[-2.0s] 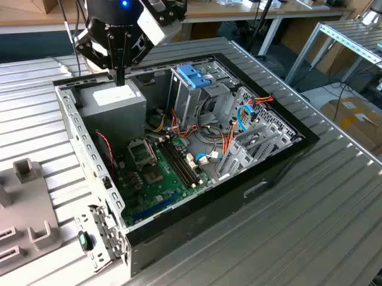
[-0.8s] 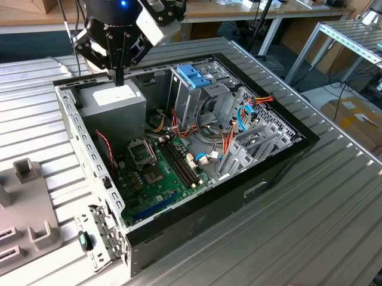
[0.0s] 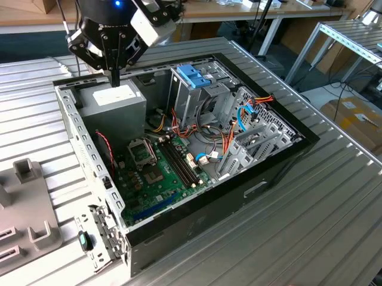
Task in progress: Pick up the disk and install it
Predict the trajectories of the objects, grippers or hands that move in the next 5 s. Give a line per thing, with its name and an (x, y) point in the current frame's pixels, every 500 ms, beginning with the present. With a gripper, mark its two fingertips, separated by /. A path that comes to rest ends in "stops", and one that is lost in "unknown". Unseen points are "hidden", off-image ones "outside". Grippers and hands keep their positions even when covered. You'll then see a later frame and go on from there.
gripper: (118, 86)/(117, 86) (113, 87)/(113, 87) (110, 88)/(109, 88) (105, 89)/(104, 89) (100, 90)/(100, 90) (100, 90)/(100, 90) (100, 90)/(100, 90) (96, 91)/(96, 91) (91, 92)/(90, 92) (84, 94)/(83, 94) (76, 95)/(76, 95)

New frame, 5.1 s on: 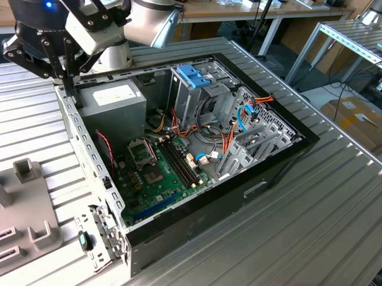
gripper: (75, 96)/(74, 96) (64, 98)/(63, 98) (56, 100)/(55, 100) (46, 102)/(46, 102) (32, 105)/(32, 105) (20, 108)/(20, 108) (19, 108)/(18, 108) (19, 108)/(18, 108) (18, 108)/(18, 108) (15, 109)/(14, 109) (9, 110)/(8, 110)

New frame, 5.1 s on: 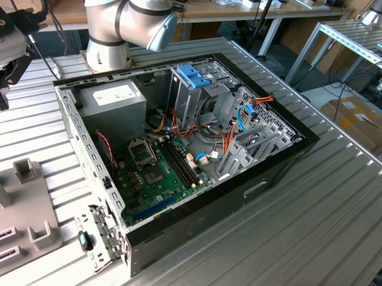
gripper: (8, 110)/(7, 111) (3, 112)/(2, 112) outside outside outside outside outside outside outside outside outside

